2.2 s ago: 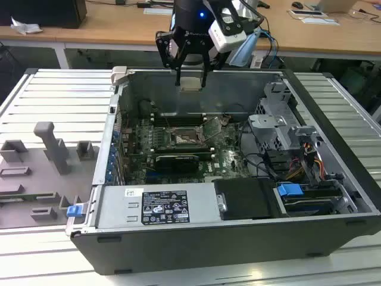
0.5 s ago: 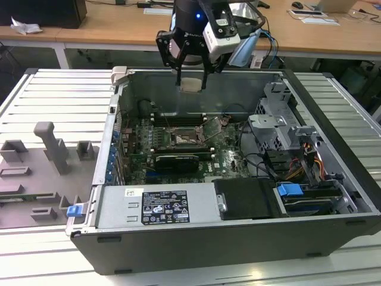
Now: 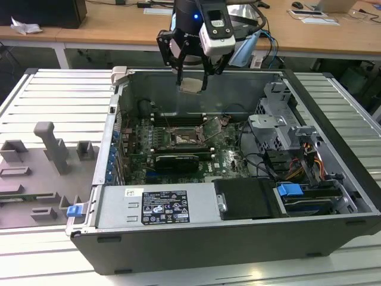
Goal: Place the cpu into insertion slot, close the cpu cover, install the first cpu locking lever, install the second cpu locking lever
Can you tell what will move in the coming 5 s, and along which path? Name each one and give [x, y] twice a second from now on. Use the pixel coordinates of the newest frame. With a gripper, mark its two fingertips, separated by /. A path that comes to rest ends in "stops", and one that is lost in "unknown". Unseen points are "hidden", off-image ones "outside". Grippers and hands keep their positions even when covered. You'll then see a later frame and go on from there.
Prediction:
gripper: [202, 90]/[182, 87] [203, 91]/[182, 87] [203, 91]/[183, 86] [203, 92]/[183, 86] [203, 93]/[184, 86] [204, 93]/[185, 86] [204, 94]/[186, 86] [204, 96]/[187, 86] [204, 97]/[189, 87] stops

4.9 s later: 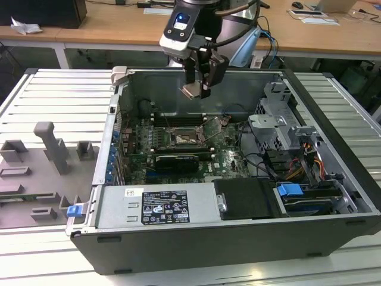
silver square CPU chip: [194, 90] [194, 91] [195, 92] [196, 93] [196, 94] [196, 95] [196, 97] [196, 100] [196, 104] [195, 108] [194, 111]
gripper: [203, 99]/[191, 88] [203, 101]/[193, 89] [202, 102]/[194, 89] [202, 103]/[195, 90] [201, 104]/[196, 91] [200, 105]/[197, 92] [199, 108]/[198, 95] [199, 112]/[198, 98] [199, 115]/[197, 102] [198, 117]/[196, 104] [198, 119]/[196, 106]

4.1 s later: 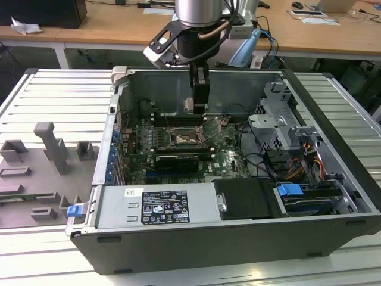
silver square CPU chip: [196, 105] [195, 108] [194, 111] [193, 115] [193, 118] [191, 120] [191, 122] [190, 125] [190, 126] stops
gripper: [199, 115]/[197, 102] [198, 117]/[196, 104] [197, 120]/[196, 107] [197, 125]/[195, 112] [195, 127]/[194, 114] [194, 129]/[192, 116] [194, 132]/[191, 120] [193, 135]/[191, 122] [193, 136]/[190, 123] [192, 137]/[190, 124] [190, 137]/[188, 125]

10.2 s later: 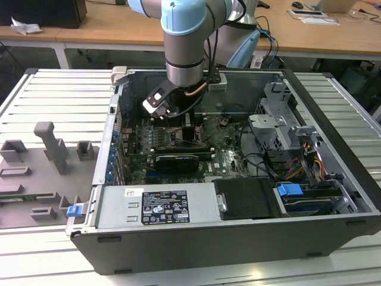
gripper: [188, 145]/[187, 131] [188, 145]/[186, 130] [188, 145]/[187, 131] [188, 146]/[187, 131] [188, 146]/[187, 132] [188, 145]/[187, 132] [188, 145]/[187, 132] [188, 145]/[187, 131] [188, 144]/[187, 129] [188, 141]/[187, 131] [188, 136]/[188, 135]

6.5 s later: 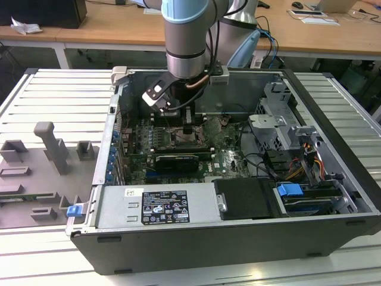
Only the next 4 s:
gripper: [188, 134]/[188, 134] [188, 133]/[188, 133] [188, 131]/[188, 131] [188, 130]/[188, 129] [189, 128]/[189, 128] [189, 127]/[189, 127] [189, 126]/[189, 126] [191, 126]/[191, 126] [194, 126]/[194, 126]

